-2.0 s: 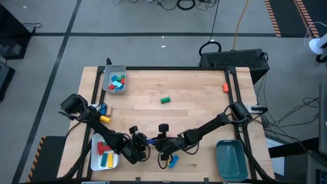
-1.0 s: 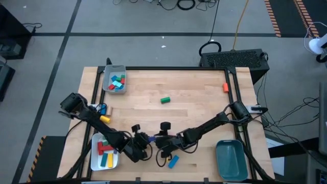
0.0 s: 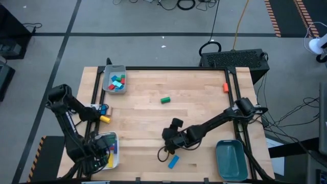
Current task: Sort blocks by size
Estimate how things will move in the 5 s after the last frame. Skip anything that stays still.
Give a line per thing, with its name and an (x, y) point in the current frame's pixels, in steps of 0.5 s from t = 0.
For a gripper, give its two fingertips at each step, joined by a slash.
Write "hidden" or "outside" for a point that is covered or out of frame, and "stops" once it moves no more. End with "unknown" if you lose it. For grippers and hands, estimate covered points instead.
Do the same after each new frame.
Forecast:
pink long block: hidden hidden hidden hidden hidden (157, 144) (156, 144) (155, 146) (155, 147) (149, 146) (128, 148)
robot's left gripper: (106, 146)/(107, 150) (104, 144)/(106, 148) (102, 142)/(106, 149) (105, 140)/(110, 147) (121, 135)/(125, 144) (137, 136)/(139, 146) (147, 138)/(148, 147) (152, 140)/(153, 148) (154, 144)/(154, 147) (153, 144)/(153, 146) (126, 147)/(126, 150)
robot's right gripper: (163, 138)/(166, 130) (166, 140)/(169, 133) (172, 142)/(177, 134) (172, 145)/(175, 137) (173, 140)/(173, 139) (158, 142)/(159, 141) (156, 143)/(156, 141) (155, 145)/(156, 144) (155, 146)/(155, 145) (155, 148)/(156, 143) (166, 153)/(165, 146)

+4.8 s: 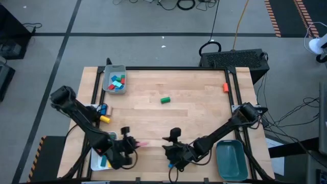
pink long block: (142, 144) (109, 153) (109, 153) (113, 157) hidden hidden (114, 158) stops
blue long block: (173, 162) (173, 162) (173, 162) (173, 162) (169, 154) (163, 143) (160, 137) (159, 136) (159, 136) (159, 137) hidden
robot's left gripper: (141, 143)/(141, 145) (107, 146)/(108, 148) (105, 145)/(106, 150) (108, 139)/(110, 146) (128, 134)/(130, 141) (139, 137)/(141, 144) (148, 137)/(152, 143) (151, 131)/(156, 139) (153, 131)/(158, 138) (158, 137)/(159, 139) (146, 132)/(147, 134)
robot's right gripper: (162, 145)/(163, 138) (172, 157)/(170, 150) (179, 163)/(175, 155) (178, 163)/(174, 155) (176, 161)/(175, 158) (166, 143)/(166, 140) (162, 138)/(163, 136) (163, 137)/(163, 134) stops

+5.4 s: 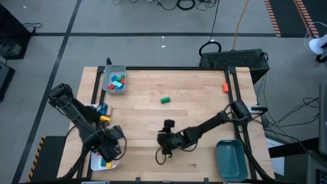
blue long block: hidden (110, 147) (110, 147) hidden hidden hidden (102, 146) stops
robot's left gripper: (117, 136)/(118, 138) (103, 148)/(103, 150) (103, 143)/(105, 149) (110, 139)/(112, 146) (122, 124)/(125, 132) (130, 118)/(132, 125) (148, 112)/(149, 119) (152, 98)/(154, 104) (149, 91)/(152, 97) stops
robot's right gripper: (158, 138)/(158, 132) (157, 134)/(157, 129) (163, 126)/(164, 121) (177, 108)/(178, 103) (200, 90)/(203, 86) (212, 82)/(216, 79) (223, 91)/(228, 87) (220, 90)/(226, 87) (224, 88)/(231, 87) (222, 90)/(229, 88) (224, 91)/(229, 90)

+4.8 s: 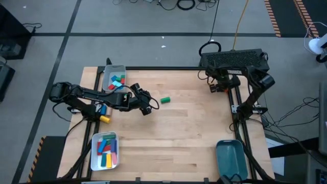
robot's left gripper: (148, 92)/(151, 98) (148, 92)/(151, 98) (148, 92)/(151, 98) (148, 92)/(151, 98) (148, 92)/(151, 98) (149, 91)/(152, 98) (151, 90)/(154, 97) (152, 90)/(155, 96) (155, 88)/(158, 95) stops
robot's right gripper: (224, 91)/(230, 89) (224, 91)/(229, 90) (222, 92)/(227, 90) (222, 92)/(225, 91) (222, 93)/(226, 92) (218, 105)/(221, 103) (224, 126)/(227, 124) (233, 151)/(236, 149) (234, 159)/(238, 156) (233, 152)/(239, 146) (223, 143)/(228, 137)

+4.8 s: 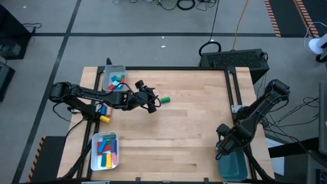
robot's left gripper: (155, 88)/(158, 95) (154, 90)/(157, 97) (154, 91)/(157, 97) (149, 98)/(150, 104) (149, 96)/(151, 103) (148, 96)/(150, 103) (148, 95)/(150, 101) (150, 94)/(151, 101) (154, 94)/(156, 101) (157, 91)/(159, 97) (157, 91)/(159, 97)
robot's right gripper: (227, 146)/(233, 141) (217, 136)/(221, 131) (205, 125)/(210, 120) (181, 122)/(183, 115) (171, 103)/(173, 97) (165, 102)/(165, 94) (167, 101)/(167, 98) (171, 104)/(172, 101) (186, 117)/(186, 114) (197, 129)/(196, 125) (210, 140)/(210, 136)

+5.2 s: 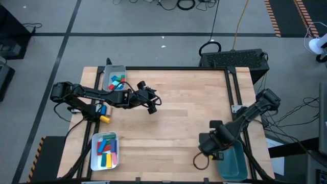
robot's left gripper: (157, 91)/(159, 97) (156, 91)/(159, 97) (155, 89)/(158, 95) (155, 89)/(158, 95) (145, 86)/(149, 92) (135, 90)/(139, 97) (121, 97)/(126, 102) (111, 102)/(116, 106) (107, 105)/(112, 110) (106, 107)/(110, 111) (111, 109)/(114, 112)
robot's right gripper: (214, 144)/(214, 140) (227, 158)/(227, 154) (230, 157)/(231, 153) (226, 154)/(228, 147) (222, 153)/(224, 144) (198, 133)/(202, 126) (182, 123)/(186, 116) (182, 118)/(186, 111) (181, 121)/(184, 115) stops

